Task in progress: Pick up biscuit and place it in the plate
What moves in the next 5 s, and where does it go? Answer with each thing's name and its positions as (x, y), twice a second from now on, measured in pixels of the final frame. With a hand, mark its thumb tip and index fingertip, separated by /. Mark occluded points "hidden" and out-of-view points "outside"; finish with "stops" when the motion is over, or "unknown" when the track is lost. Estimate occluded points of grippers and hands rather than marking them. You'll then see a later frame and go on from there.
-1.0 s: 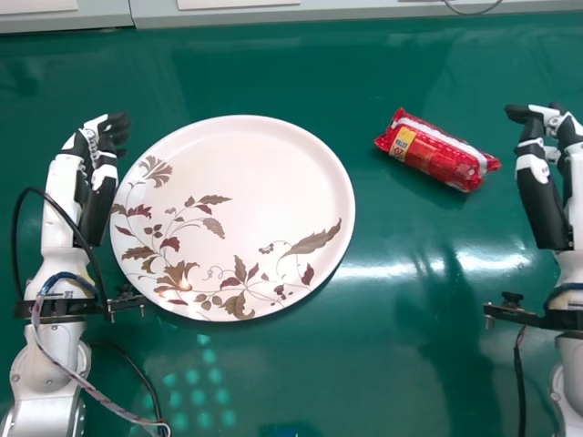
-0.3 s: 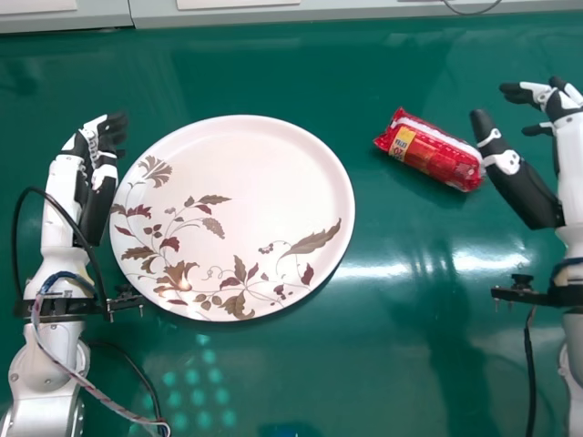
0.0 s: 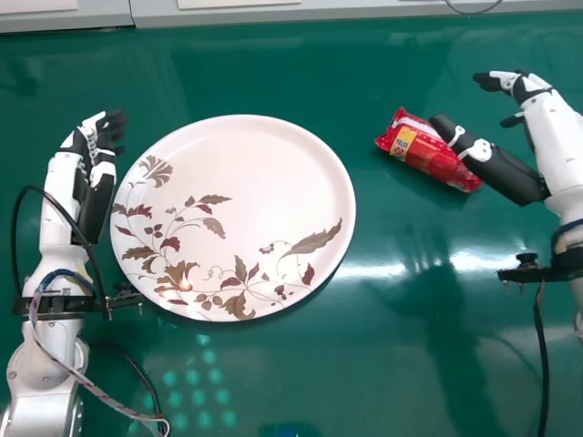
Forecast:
red biscuit packet: (437, 150) (437, 150) (437, 150) (437, 150) (437, 149) (438, 148) (438, 147) (437, 144) (443, 129) (439, 111) (380, 119)
right robot hand: (433, 118)/(474, 77) (409, 142)/(446, 103) (403, 165)/(436, 127) (410, 170)/(443, 130) (417, 175)/(450, 133) (422, 177)/(457, 136) (425, 175)/(462, 137) (429, 168)/(464, 131) (430, 146)/(467, 115) (426, 129)/(462, 99) (370, 139)/(403, 104)

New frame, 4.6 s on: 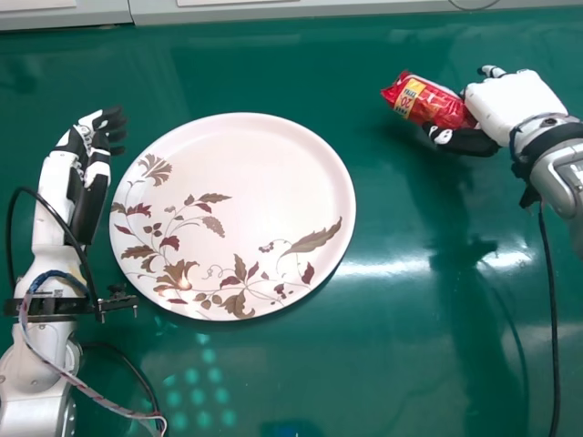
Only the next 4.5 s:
red biscuit packet: (438, 107) (366, 121) (294, 135) (249, 151) (244, 170) (240, 188) (238, 196) stops
left robot hand: (101, 134)/(121, 109) (100, 132)/(120, 108) (99, 131)/(120, 107) (99, 130)/(119, 106) (99, 130)/(120, 106) (100, 129)/(120, 105) (102, 130)/(122, 105) (109, 134)/(128, 109) (120, 143)/(140, 121) (131, 147)/(150, 124)
right robot hand: (424, 127)/(460, 96) (357, 142)/(389, 106) (289, 158)/(318, 116) (248, 173)/(272, 123) (246, 186)/(261, 125) (243, 200)/(251, 127) (268, 161)/(281, 103) (349, 113)/(358, 84) (485, 104)/(466, 96) (516, 117)/(488, 107)

